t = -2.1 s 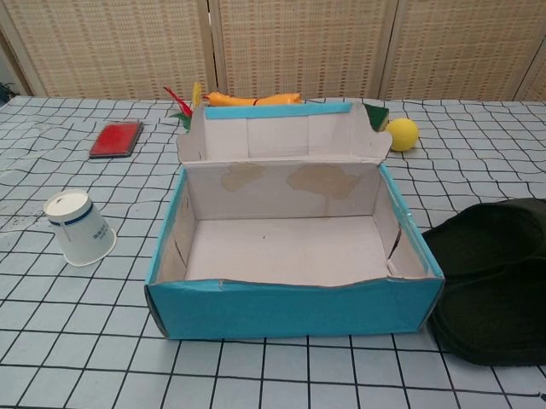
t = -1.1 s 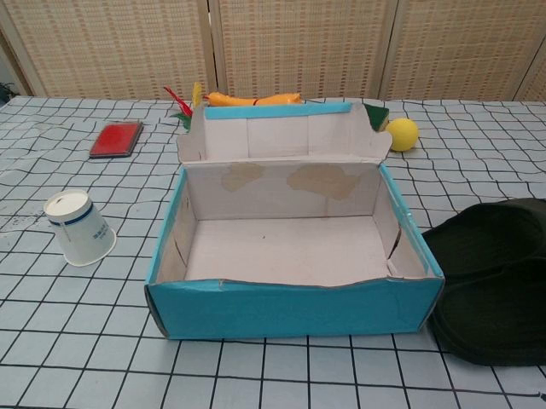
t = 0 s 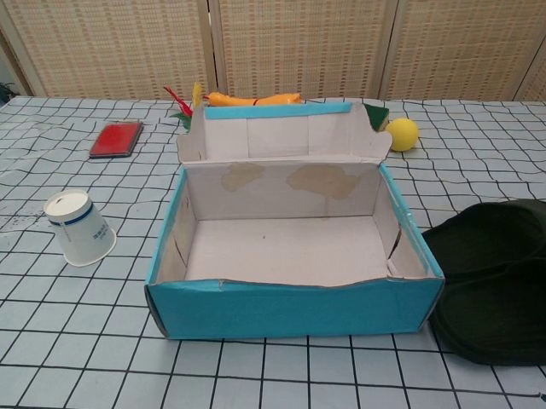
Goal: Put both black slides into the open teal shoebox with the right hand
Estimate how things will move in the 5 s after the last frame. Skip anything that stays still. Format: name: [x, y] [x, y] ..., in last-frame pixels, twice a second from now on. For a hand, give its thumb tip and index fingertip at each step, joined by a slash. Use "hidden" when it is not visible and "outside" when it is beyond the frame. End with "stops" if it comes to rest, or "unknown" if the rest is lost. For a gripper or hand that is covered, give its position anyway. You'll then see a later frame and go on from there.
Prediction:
black slide sandal: [543, 305] [544, 302] [544, 301] [544, 269] [544, 180] [430, 151] [355, 225] [310, 229] [289, 207] [275, 191] [274, 218]
open teal shoebox: [292, 233] [292, 233] [292, 233] [292, 233] [292, 233] [292, 233] [291, 232] [271, 221] [260, 212] stops
right five-fingered robot hand: outside outside outside outside outside [531, 166]/[454, 85] [432, 232]/[386, 174] [363, 234]/[337, 184] [339, 217]/[323, 167] [323, 206]/[315, 157] [313, 229]/[308, 184]

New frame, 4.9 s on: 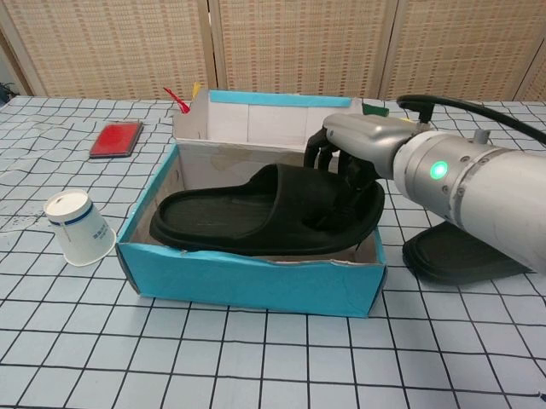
black slide sandal: [271, 214] [283, 236] [268, 240] [273, 260] stops
black slide sandal: [505, 239] [505, 239] [505, 239] [505, 239] [505, 239] [505, 239] [505, 239] [505, 239] [505, 239] [512, 187] [467, 101]
open teal shoebox: [258, 211] [270, 205] [266, 211] [265, 227] stops
right five-fingered robot hand: [313, 225]/[307, 179] [314, 244]/[314, 203] [300, 250]/[293, 207] [304, 243]/[284, 151] [442, 200]/[391, 100] [515, 233]/[453, 147] [537, 253]/[483, 181] [537, 258]/[483, 190] [529, 258]/[476, 213] [543, 204]/[495, 160] [512, 124]/[471, 59]

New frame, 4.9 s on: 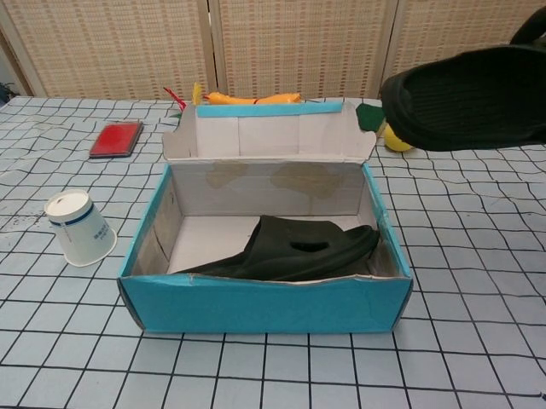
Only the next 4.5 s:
black slide sandal: [273, 261] [273, 261] [273, 261] [274, 259] [274, 260] [275, 268] [278, 294] [292, 291] stops
black slide sandal: [503, 99] [321, 108] [248, 124] [232, 158] [248, 182] [259, 202] [257, 236] [270, 231] stops
open teal shoebox: [266, 228] [266, 228] [266, 228] [266, 225] [265, 224] [263, 225] [266, 240] [279, 239] stops
right five-fingered robot hand: [544, 119]/[508, 58] [377, 141]/[327, 63] [293, 162]/[260, 77] [267, 193]/[240, 116] [278, 213]/[250, 150] [289, 231]/[261, 181] [293, 262]/[256, 206] [318, 237]/[273, 158] [384, 196]/[357, 128] [424, 171]/[407, 110]

